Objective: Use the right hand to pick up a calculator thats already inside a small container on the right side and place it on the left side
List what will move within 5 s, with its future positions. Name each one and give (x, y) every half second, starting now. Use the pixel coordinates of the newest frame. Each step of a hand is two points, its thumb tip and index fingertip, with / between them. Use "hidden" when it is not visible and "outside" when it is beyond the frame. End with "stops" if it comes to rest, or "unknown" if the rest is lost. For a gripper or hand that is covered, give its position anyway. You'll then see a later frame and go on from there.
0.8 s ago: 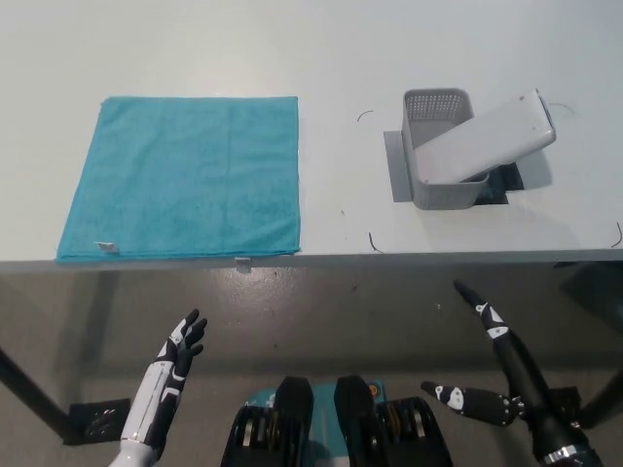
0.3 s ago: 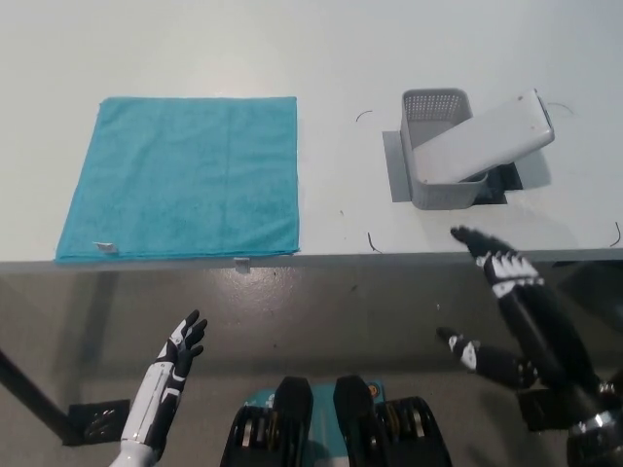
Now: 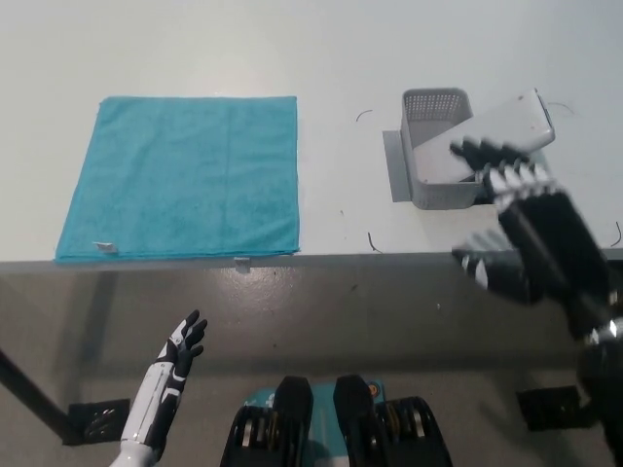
white calculator: (484, 141) (484, 141) (484, 141) (484, 141) (485, 140) (491, 140) (490, 131) (477, 85) (462, 17) (376, 2) (221, 39)
right robot hand: (454, 253)/(451, 147) (480, 196)/(466, 75) (487, 185)/(477, 91) (492, 177)/(479, 101) (490, 170)/(472, 100) (487, 164)/(477, 102) (485, 152)/(490, 109) (479, 106)/(479, 57) (442, 21)/(457, 9) (341, 0)/(351, 0) (219, 54)/(221, 25)

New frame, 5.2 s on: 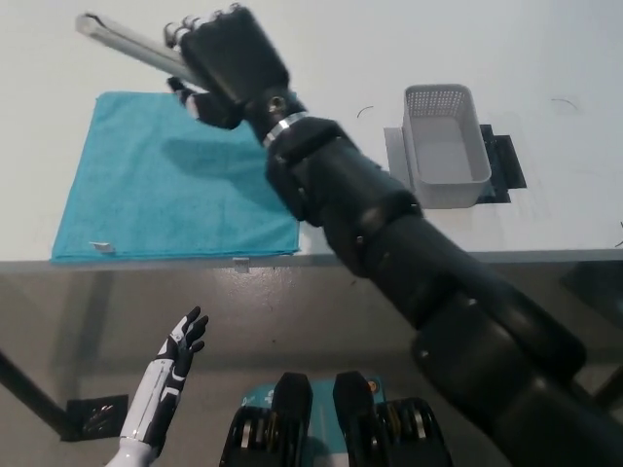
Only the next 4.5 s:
white calculator: (154, 57) (114, 107) (176, 144) (237, 150) (219, 164) (213, 192) stops
left robot hand: (202, 343)/(199, 307) (203, 343)/(199, 308) (208, 345)/(205, 309) (207, 343)/(206, 308) (207, 339)/(207, 305) (207, 339)/(207, 305) (207, 344)/(207, 309) (209, 344)/(209, 308) (212, 330)/(213, 295) (215, 310)/(216, 276)
right robot hand: (170, 81)/(168, 37) (125, 140)/(125, 91) (181, 171)/(182, 125) (234, 171)/(223, 99) (224, 191)/(229, 101) (186, 113)/(220, 38) (174, 6)/(224, 0) (302, 104)/(351, 33) (414, 229)/(471, 151) (465, 318)/(534, 217)

